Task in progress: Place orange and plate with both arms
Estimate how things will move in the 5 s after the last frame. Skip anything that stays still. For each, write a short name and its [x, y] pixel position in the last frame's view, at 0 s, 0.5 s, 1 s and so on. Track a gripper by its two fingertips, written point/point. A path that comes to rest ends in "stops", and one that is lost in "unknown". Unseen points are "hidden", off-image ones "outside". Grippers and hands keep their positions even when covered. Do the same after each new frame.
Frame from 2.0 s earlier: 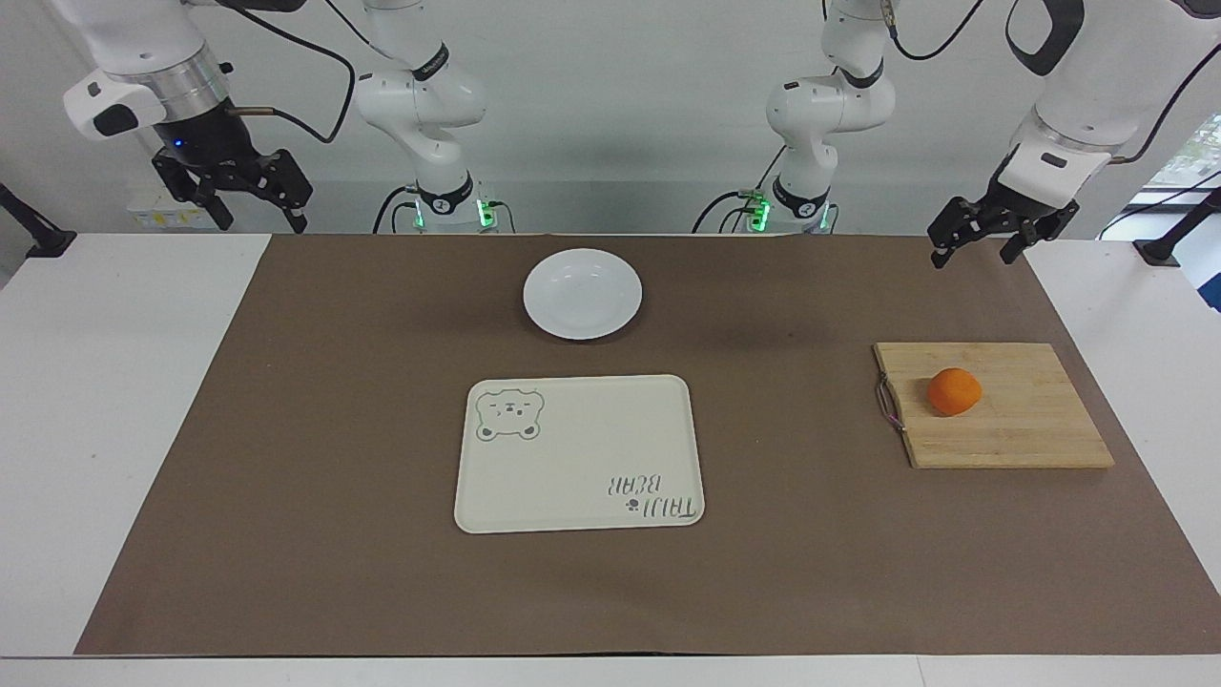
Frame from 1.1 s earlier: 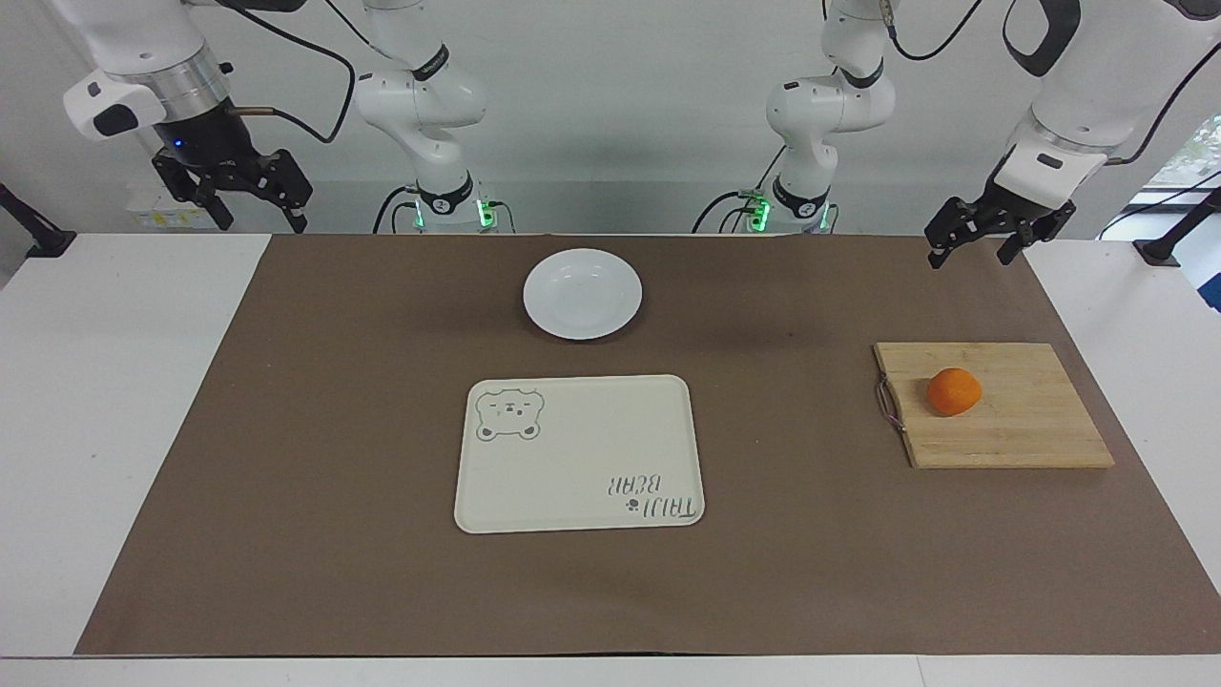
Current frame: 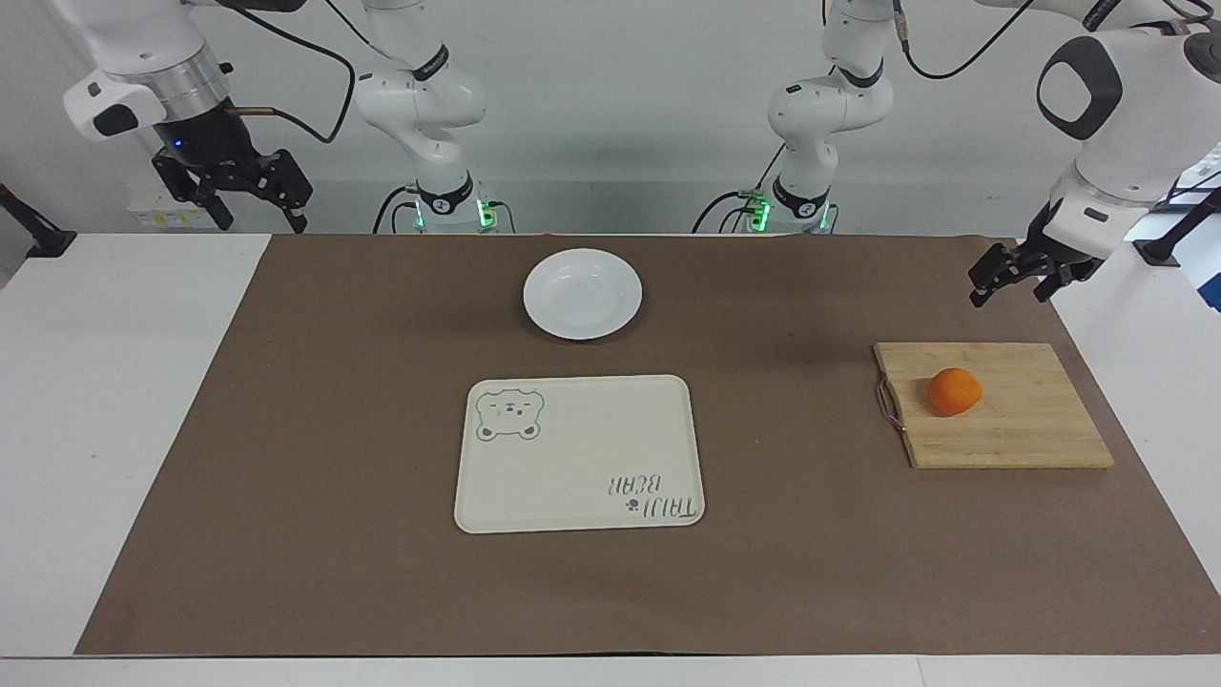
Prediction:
orange: [954, 391] [954, 391] [954, 391] [954, 391] [954, 391] [956, 389] [965, 389] [973, 384] [941, 335] [888, 297] [780, 264]
robot's left gripper: [981, 300]/[1040, 294] [975, 339]/[1031, 333] [958, 375]/[1010, 369] [946, 385]/[995, 378] [943, 392]/[989, 384] [930, 393]/[969, 385] [938, 393]/[974, 386] [941, 381]/[979, 373] [915, 335]/[959, 329] [837, 285]/[886, 290] [747, 253]/[790, 273]

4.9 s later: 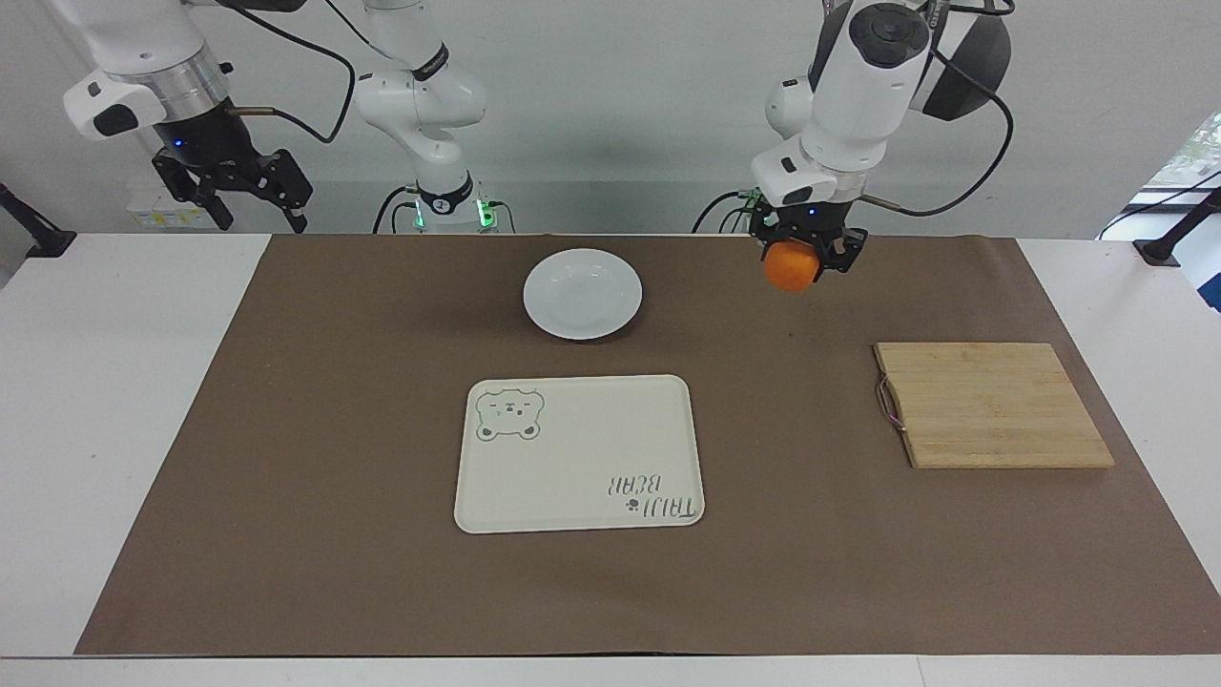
orange: [792, 265] [725, 260] [649, 272] [604, 286] [587, 295] [587, 302] [584, 292] [591, 277] stops
robot's left gripper: [763, 258]/[808, 276] [678, 255]/[714, 279] [620, 272]/[646, 298] [600, 280]/[622, 306] [578, 284]/[598, 313] [603, 286]/[631, 319] [696, 324]/[743, 353] [810, 340]/[872, 358] [886, 345]/[950, 356] [929, 347]/[993, 353] [917, 340]/[979, 346]
robot's right gripper: [230, 224]/[299, 228] [230, 224]/[299, 228] [230, 224]/[299, 228] [230, 224]/[299, 228] [230, 224]/[299, 228] [230, 224]/[299, 228] [230, 224]/[299, 228] [230, 224]/[299, 228] [232, 223]/[301, 226] [271, 229]/[336, 226] [383, 273]/[429, 256]

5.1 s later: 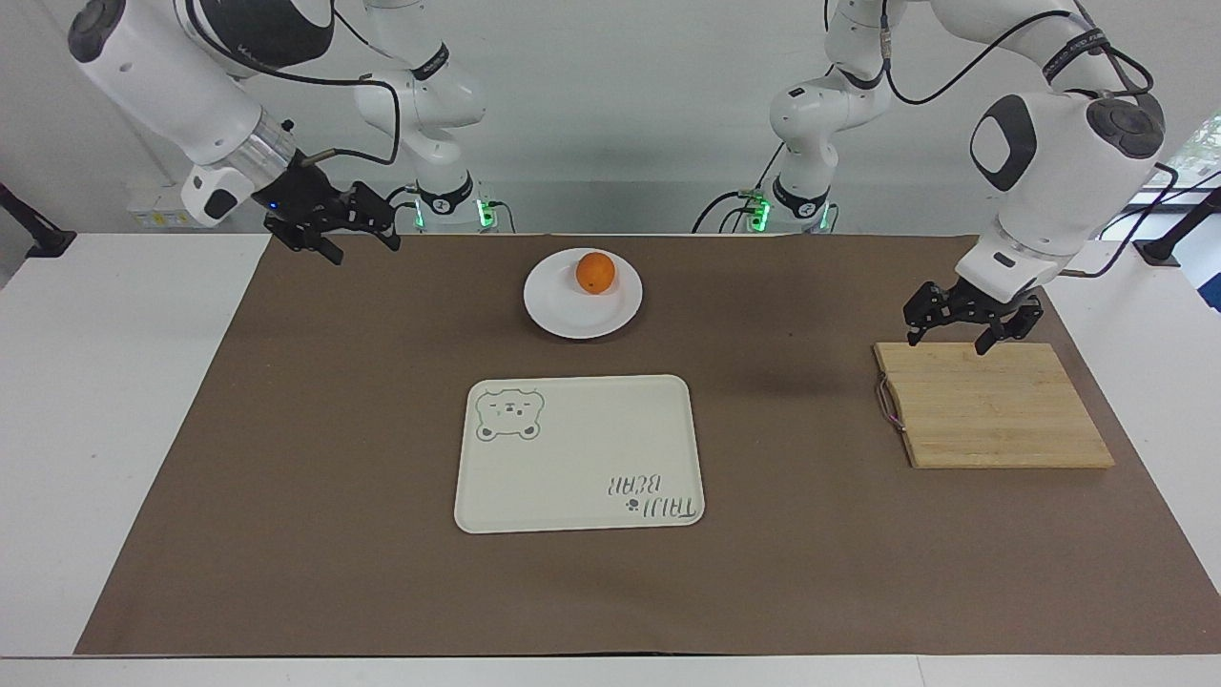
orange: [595, 273] [595, 273] [595, 273] [595, 273] [595, 273] [596, 273] [597, 273] [598, 275] [613, 314] [614, 394] [614, 415]
white plate: [582, 294] [582, 294] [582, 294] [582, 294] [582, 294] [583, 293] [585, 292] [587, 294] [598, 337] [594, 421] [593, 440]
robot's left gripper: [917, 340]/[979, 345] [919, 343]/[980, 342] [946, 331]/[1009, 327] [959, 291]/[1024, 288] [959, 283]/[1026, 282] stops
robot's right gripper: [402, 284]/[444, 263] [475, 304]/[505, 278] [503, 308]/[528, 281] [529, 307]/[553, 284] [531, 302]/[555, 279] [544, 294]/[553, 285] [547, 295]/[548, 294] [551, 301]/[552, 300] [560, 331]/[562, 330] [545, 406]/[547, 405] [549, 428]/[550, 427]

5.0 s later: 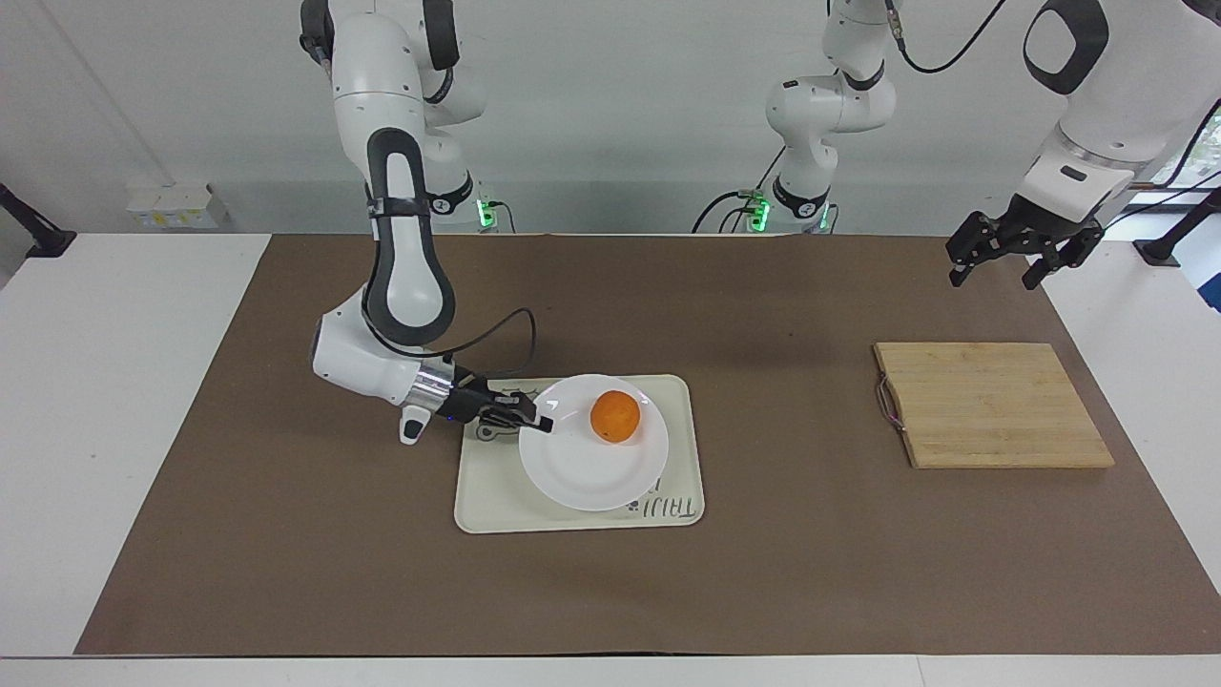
robot's right gripper: [548, 428]/[549, 428] [549, 426]/[551, 426] [534, 427]/[558, 420] [459, 421]/[500, 408] [382, 372]/[433, 362] [308, 338]/[361, 334] [275, 268]/[336, 268] [245, 207]/[313, 209] [253, 197]/[323, 200] [248, 203]/[318, 205] [246, 220]/[318, 223]

